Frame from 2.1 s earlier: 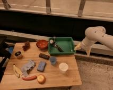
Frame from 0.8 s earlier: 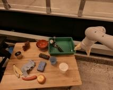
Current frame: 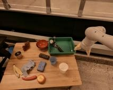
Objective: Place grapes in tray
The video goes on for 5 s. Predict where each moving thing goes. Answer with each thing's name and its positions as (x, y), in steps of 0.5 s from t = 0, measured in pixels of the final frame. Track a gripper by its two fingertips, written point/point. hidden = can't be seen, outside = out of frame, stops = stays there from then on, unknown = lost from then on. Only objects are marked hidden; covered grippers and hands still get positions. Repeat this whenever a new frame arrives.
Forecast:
robot's right gripper: (76, 50)/(89, 55) (71, 47)/(84, 52) (62, 40)/(74, 44) (50, 37)/(62, 41) (49, 37)/(61, 41) (46, 36)/(57, 40) (34, 35)/(45, 38) (23, 37)/(35, 39) (20, 37)/(32, 40) (19, 38)/(31, 40) (16, 41)/(28, 41)

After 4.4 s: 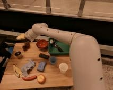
bunch of dark red grapes: (26, 46) (26, 46) (26, 46) (26, 46) (26, 46) (26, 46) (26, 46) (26, 46) (26, 46) (24, 46) (23, 46)
robot's right gripper: (20, 38)/(32, 40) (15, 40)/(28, 40) (18, 41)/(30, 42) (18, 41)/(30, 42) (18, 42)/(30, 43) (21, 42)/(32, 44) (22, 42)/(32, 44) (22, 42)/(32, 44) (21, 43)/(30, 45) (20, 45)/(28, 47) (23, 46)/(25, 46)

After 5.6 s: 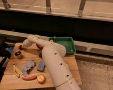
bunch of dark red grapes: (23, 46) (23, 45) (25, 42) (30, 36) (36, 33) (43, 34) (50, 38) (52, 41) (55, 41) (55, 41) (58, 38)
robot's right gripper: (24, 46)/(25, 46) (24, 44)/(25, 44) (25, 41)/(26, 41) (30, 35)/(30, 35) (36, 30)/(36, 30) (45, 32)/(46, 32) (49, 35)/(50, 35) (53, 36)/(53, 37) (56, 36)/(56, 37) (56, 36)/(56, 37) (60, 34)/(60, 34)

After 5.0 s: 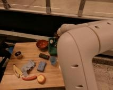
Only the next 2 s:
bunch of dark red grapes: (58, 38) (59, 39) (61, 39) (62, 40) (64, 41)
robot's right gripper: (60, 34)/(60, 34) (61, 34)/(61, 34) (62, 35)/(63, 35) (66, 36)/(66, 36) (66, 35)/(67, 39)

